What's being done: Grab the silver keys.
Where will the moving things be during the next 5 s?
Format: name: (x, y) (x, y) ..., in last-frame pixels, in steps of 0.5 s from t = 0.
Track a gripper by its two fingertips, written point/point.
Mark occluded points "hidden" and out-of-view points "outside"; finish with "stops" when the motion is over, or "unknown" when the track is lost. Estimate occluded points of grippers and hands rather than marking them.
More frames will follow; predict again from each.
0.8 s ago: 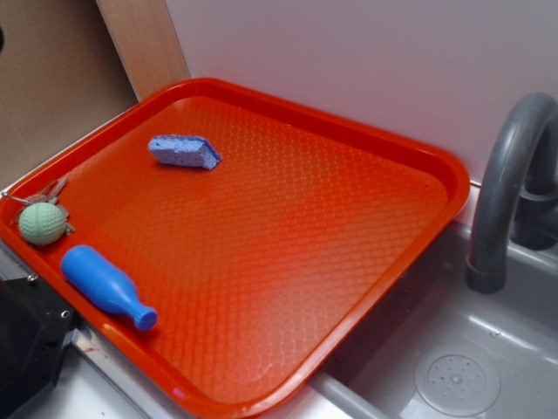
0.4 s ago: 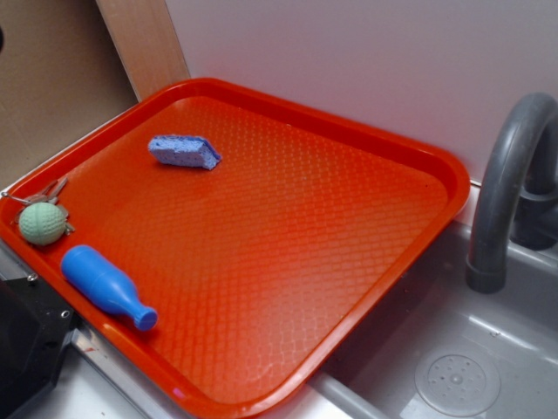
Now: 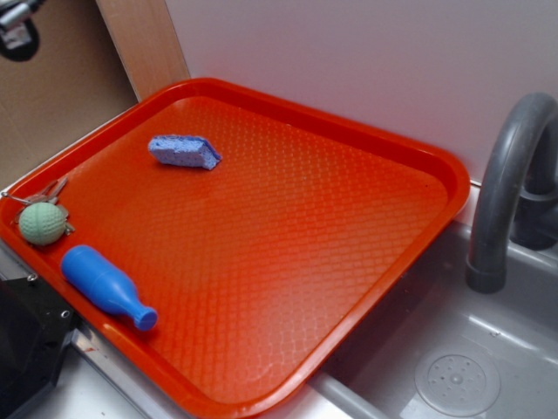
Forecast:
silver keys on a ring: (43, 203) (43, 203) (43, 203) (43, 203) (43, 203) (43, 203) (43, 203) (43, 203) (44, 203) (52, 199) (90, 129)
robot's right gripper: outside/(22, 48) outside/(44, 54) outside/(32, 62) outside/(31, 62) outside/(37, 131) outside/(31, 164) outside/(36, 189) outside/(38, 189) outside/(37, 196) (12, 211)/(30, 204) (76, 98)/(94, 96)

